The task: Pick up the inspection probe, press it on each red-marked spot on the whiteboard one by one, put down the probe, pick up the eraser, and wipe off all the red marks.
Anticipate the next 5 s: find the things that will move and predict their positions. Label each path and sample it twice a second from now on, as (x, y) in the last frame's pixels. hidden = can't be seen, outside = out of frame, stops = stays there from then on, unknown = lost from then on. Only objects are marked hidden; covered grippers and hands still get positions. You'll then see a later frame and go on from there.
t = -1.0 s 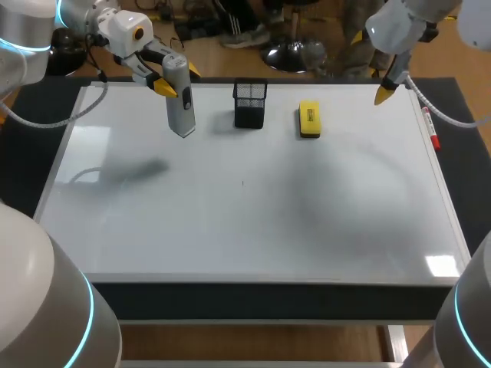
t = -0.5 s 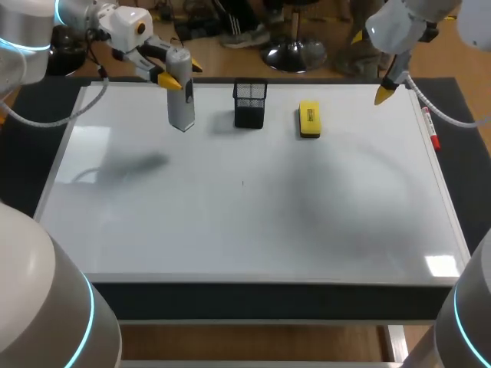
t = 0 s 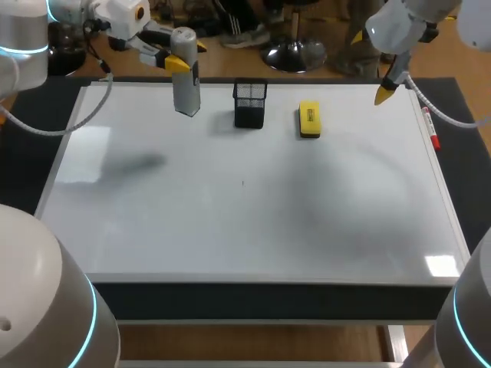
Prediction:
gray inspection probe: (186, 72) (206, 54) (229, 49) (243, 44) (247, 50) (249, 55) (249, 59) (249, 65) (250, 72) (252, 78) (252, 81)
robot's left gripper: (194, 55) (216, 35) (238, 31) (252, 26) (257, 29) (257, 35) (257, 40) (257, 46) (258, 54) (259, 60) (259, 63)

